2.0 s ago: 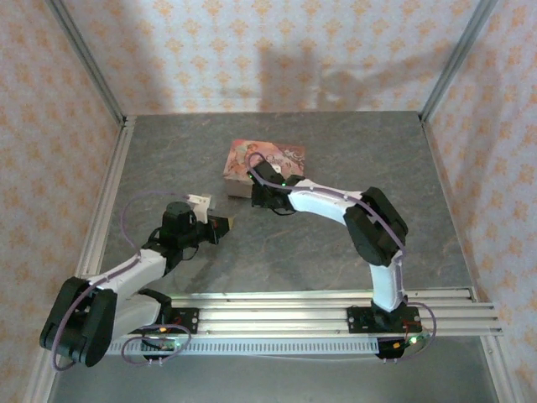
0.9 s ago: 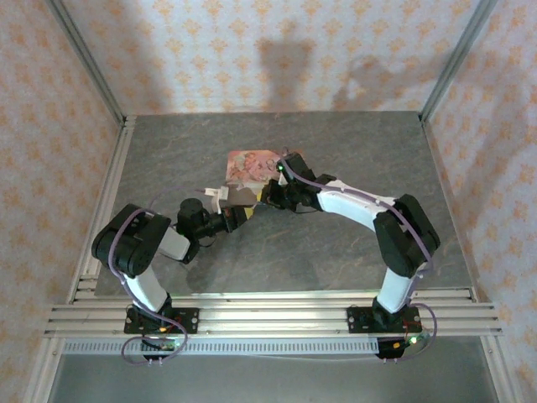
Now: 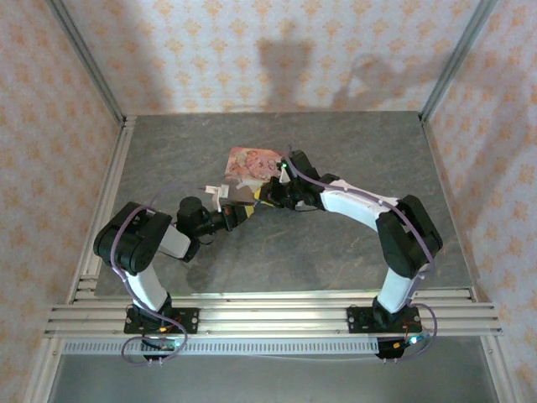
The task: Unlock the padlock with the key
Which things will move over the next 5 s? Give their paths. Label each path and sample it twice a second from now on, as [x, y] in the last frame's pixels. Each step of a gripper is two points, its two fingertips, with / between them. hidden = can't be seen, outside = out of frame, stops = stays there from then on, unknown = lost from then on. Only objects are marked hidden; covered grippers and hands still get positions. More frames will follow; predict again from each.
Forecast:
robot's right gripper: [259, 198]/[262, 199] [259, 197]/[261, 198] [259, 197]/[261, 198] [259, 197]/[261, 198] [259, 197]/[261, 198] [261, 197]/[263, 198] [263, 197]/[265, 198] [265, 197]/[266, 198] [265, 199]/[266, 199] [266, 205]/[267, 205] [269, 212]/[270, 212]

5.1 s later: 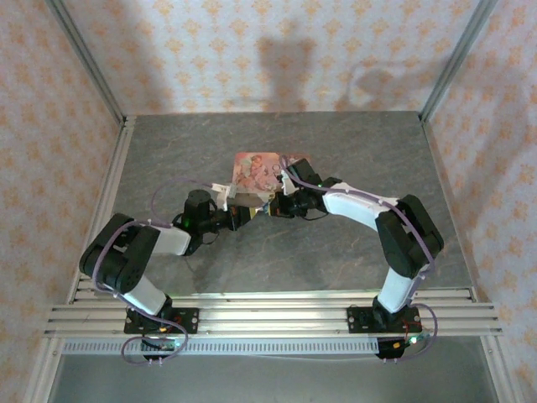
small blue padlock: [266, 207] hidden hidden hidden hidden hidden [269, 208] [269, 203] [268, 199] stops
robot's left gripper: [254, 211]/[254, 211] [254, 215]/[254, 215] [244, 220]/[244, 220] [241, 224]/[241, 224] [240, 224]/[240, 224] [240, 225]/[240, 225] [249, 224]/[249, 224] [253, 212]/[253, 212] [253, 208]/[253, 208] stops
robot's right gripper: [271, 212]/[271, 212] [278, 207]/[292, 209] [272, 210]/[287, 210] [272, 207]/[285, 207] [271, 206]/[280, 206] [276, 204]/[278, 204] [272, 207]/[274, 207] [272, 200]/[273, 201] [270, 196]/[272, 197] stops

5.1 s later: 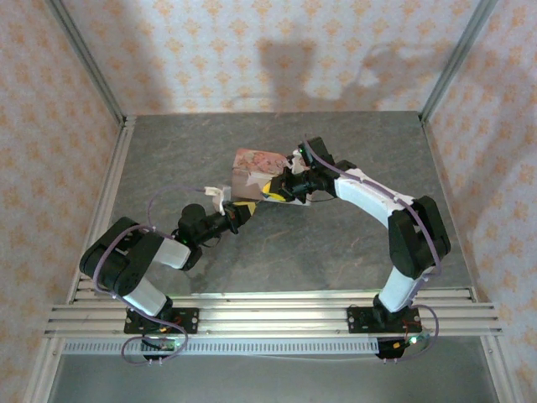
small blue padlock: [266, 196] [265, 196] [265, 195] [265, 195] [267, 196] [268, 196] [269, 198] [269, 201] [269, 203] [272, 217] [272, 217]
small silver key: [258, 201] [259, 201] [259, 200] [260, 200] [262, 200] [264, 201] [265, 203] [265, 205] [265, 208] [268, 222] [268, 223]
robot's left gripper: [254, 204]/[254, 204] [256, 202]/[256, 202] [256, 200]/[256, 200] [257, 199]/[257, 199] [260, 198]/[260, 198] [262, 198]/[262, 198] [264, 202]/[264, 202] [265, 203]/[265, 203] [264, 207]/[264, 207] [267, 224]/[267, 224] [266, 225]/[266, 225]
robot's right gripper: [268, 193]/[269, 194] [267, 193]/[269, 194] [267, 193]/[269, 194] [268, 192]/[269, 193] [268, 192]/[269, 193] [270, 192]/[272, 193] [271, 196]/[273, 197] [271, 200]/[273, 200] [272, 204]/[273, 204] [274, 220]/[275, 220] [274, 220]/[276, 220]

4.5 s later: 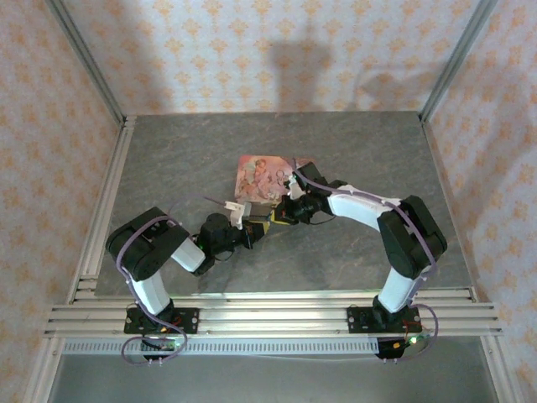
small blue padlock: [272, 217] [272, 217] [273, 217] [273, 217] [273, 219] [274, 220] [274, 221] [275, 221] [279, 222] [285, 225] [288, 223]
small silver key: [268, 222] [268, 223] [268, 223] [268, 224] [269, 225] [269, 226] [271, 228] [272, 229] [275, 231] [281, 234] [284, 232]
robot's left gripper: [267, 224]/[267, 224] [266, 225]/[266, 225] [266, 224]/[266, 224] [266, 224]/[266, 224] [269, 226]/[269, 226] [270, 227]/[271, 227] [272, 229]/[272, 229] [270, 228]/[275, 231] [262, 225]/[273, 232] [251, 223]/[260, 227] [260, 227]/[271, 232]
robot's right gripper: [274, 220]/[275, 220] [274, 220]/[275, 220] [281, 214]/[285, 216] [275, 213]/[284, 221] [268, 209]/[278, 217] [270, 211]/[280, 219] [274, 216]/[278, 219] [276, 217]/[277, 218] [278, 220]/[280, 220] [288, 217]/[289, 217] [287, 218]/[288, 218]

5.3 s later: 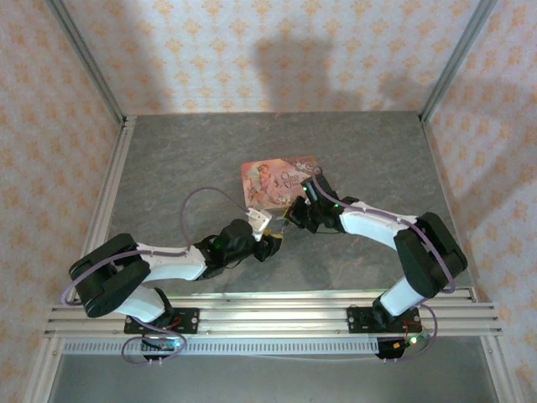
robot's left gripper: [271, 229]/[281, 237] [280, 226]/[287, 233] [286, 225]/[288, 227] [287, 226]/[287, 226] [286, 226]/[287, 227] [284, 227]/[285, 227] [285, 227]/[286, 227] [285, 226]/[285, 226] [284, 224]/[285, 225] [279, 224]/[289, 233] [246, 215]/[259, 221]

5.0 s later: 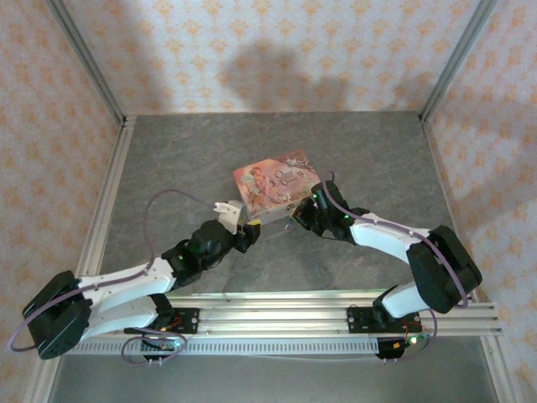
small blue padlock: [293, 217] [296, 212] [302, 207] [308, 202] [266, 245] [269, 254] [271, 253] stops
small silver key: [287, 226] [289, 219] [295, 213] [302, 207] [265, 254] [267, 264] stops
robot's left gripper: [245, 215]/[259, 221] [224, 219]/[240, 224] [213, 220]/[230, 226] [208, 215]/[237, 222] [194, 211]/[226, 211] [188, 219]/[220, 216] [174, 202]/[207, 199] [156, 195]/[187, 197] [164, 190]/[194, 189] stops
robot's right gripper: [294, 215]/[295, 215] [299, 209]/[299, 209] [305, 199]/[305, 200] [312, 199]/[312, 199] [268, 240]/[269, 240] [267, 248]/[276, 250] [307, 208]/[338, 211] [371, 191]/[402, 201] [382, 187]/[410, 201] [373, 180]/[401, 191] [373, 182]/[400, 193]

